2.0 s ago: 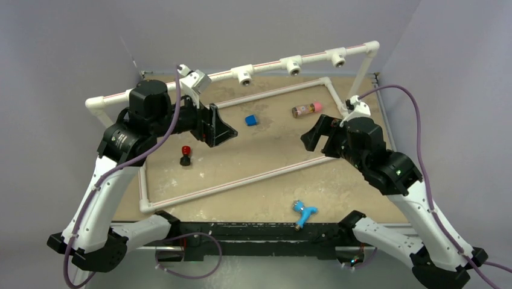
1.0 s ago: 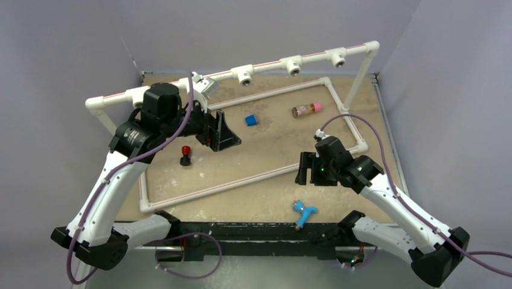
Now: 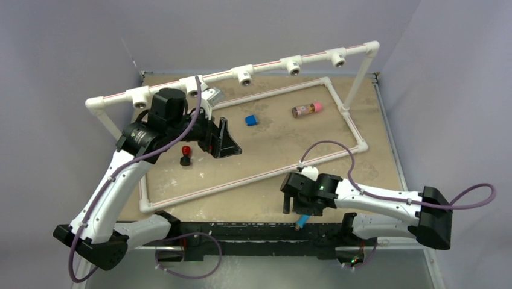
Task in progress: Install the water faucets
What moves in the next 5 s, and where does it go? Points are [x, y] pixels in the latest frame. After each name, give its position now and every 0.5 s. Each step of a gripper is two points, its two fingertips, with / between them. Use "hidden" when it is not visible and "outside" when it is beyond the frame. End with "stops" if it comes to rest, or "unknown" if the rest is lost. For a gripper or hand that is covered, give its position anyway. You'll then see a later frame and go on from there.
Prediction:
blue water faucet: [304, 213] [304, 213] [302, 213] [294, 210] [265, 199] [251, 195] [250, 193] [250, 193] [250, 193] [250, 193] hidden
robot's left gripper: [228, 138]/[242, 150] [233, 148]/[244, 161] [233, 151]/[244, 167] [233, 154]/[244, 171] [227, 149]/[242, 164] [224, 152]/[241, 163] [223, 164]/[240, 170] [225, 204]/[241, 202] [234, 218]/[252, 214] [246, 207]/[264, 203] [248, 206]/[261, 204]
robot's right gripper: [287, 211]/[308, 213] [288, 212]/[307, 219] [291, 215]/[306, 222] [290, 214]/[294, 216] [264, 202]/[268, 204] [248, 192]/[258, 196] [254, 184]/[266, 189] [273, 178]/[286, 183] [281, 177]/[294, 183] [285, 178]/[297, 184] [286, 179]/[298, 184]

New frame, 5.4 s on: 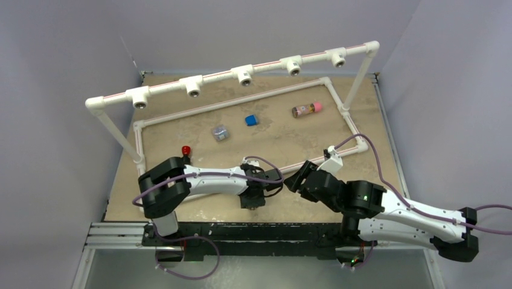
blue water faucet: hidden hidden hidden hidden [258, 180] [262, 180] [263, 180] [263, 180] [267, 181] [278, 176] [290, 167]
robot's left gripper: [249, 205]/[257, 204] [247, 205]/[254, 205] [243, 196]/[250, 198] [245, 189]/[251, 194] [250, 189]/[254, 196] [252, 189]/[255, 196] [252, 189]/[255, 197] [253, 189]/[255, 197] [253, 183]/[259, 199] [257, 172]/[266, 185] [271, 174]/[274, 182]
robot's right gripper: [286, 180]/[298, 185] [286, 180]/[298, 186] [278, 187]/[290, 190] [260, 175]/[271, 176] [260, 180]/[266, 179] [265, 187]/[266, 187] [264, 187]/[265, 188] [264, 186]/[264, 187] [268, 186]/[268, 186] [278, 181]/[279, 180] [288, 173]/[289, 170]

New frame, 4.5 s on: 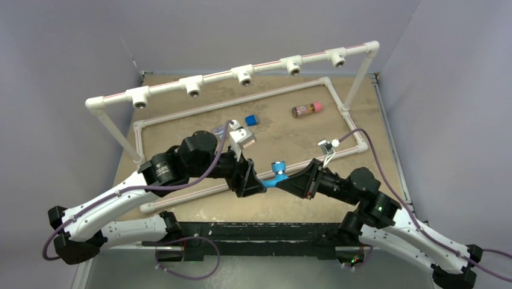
blue water faucet: [277, 176] [289, 167] [289, 163] [288, 161] [288, 161] [287, 161] [287, 161] [287, 160] [290, 154] [300, 130] [307, 116]
robot's left gripper: [258, 174]/[267, 188] [270, 175]/[273, 183] [275, 167]/[278, 172] [276, 165]/[278, 168] [276, 164]/[277, 166] [276, 164]/[277, 166] [275, 164]/[276, 166] [275, 164]/[276, 165] [273, 161]/[277, 164] [264, 120]/[278, 128] [268, 59]/[270, 60]
robot's right gripper: [276, 182]/[277, 181] [288, 173]/[289, 171] [286, 168]/[286, 166] [285, 165]/[285, 164] [284, 165]/[284, 164] [287, 166]/[288, 163] [289, 166]/[289, 164] [290, 165]/[290, 165] [290, 163]/[291, 162] [305, 133]/[307, 133] [313, 123]/[317, 123]

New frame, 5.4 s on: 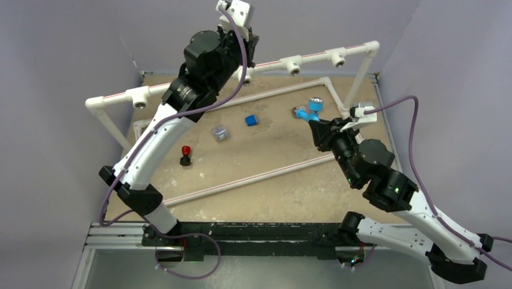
blue water faucet: [310, 112] [305, 109] [308, 103] [309, 96] [306, 90] [302, 87] [301, 86] [300, 85] stops
robot's left gripper: [255, 34]/[257, 34] [237, 39]/[238, 39] [234, 47]/[235, 48] [232, 49]/[234, 50] [230, 50]/[231, 50] stops
robot's right gripper: [312, 118]/[316, 118] [307, 115]/[310, 114] [308, 111]/[312, 111] [309, 105]/[313, 104] [305, 98]/[309, 97] [302, 95]/[307, 94] [302, 94]/[307, 93] [303, 92]/[307, 91] [298, 93]/[302, 91] stops

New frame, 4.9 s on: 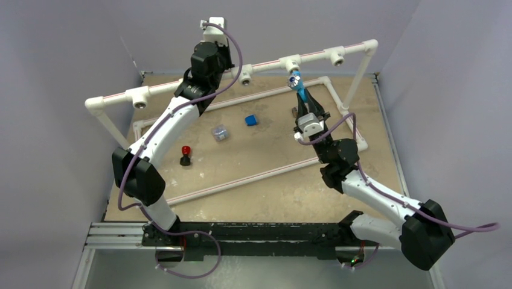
robot's right gripper: [299, 91]/[302, 89] [300, 88]/[305, 87] [303, 86]/[307, 86] [304, 83]/[306, 84] [303, 83]/[304, 85] [301, 83]/[300, 86] [300, 83]/[300, 86] [301, 83]/[300, 87] [297, 83]/[295, 90] [299, 82]/[298, 96] [313, 95]/[329, 99]

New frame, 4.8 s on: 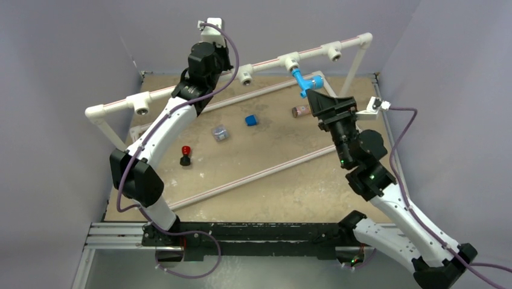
blue water faucet: [306, 82] [306, 82] [306, 82] [306, 82] [306, 82] [305, 83] [300, 85] [297, 86] [294, 87] stops
robot's right gripper: [309, 89]/[315, 99] [312, 104]/[338, 94] [311, 102]/[328, 86] [304, 89]/[315, 75] [301, 80]/[305, 74] [301, 81]/[304, 76] [296, 82]/[302, 79] [294, 80]/[299, 81] [293, 81]/[294, 85] [293, 83]/[291, 89] [297, 82]/[293, 95]

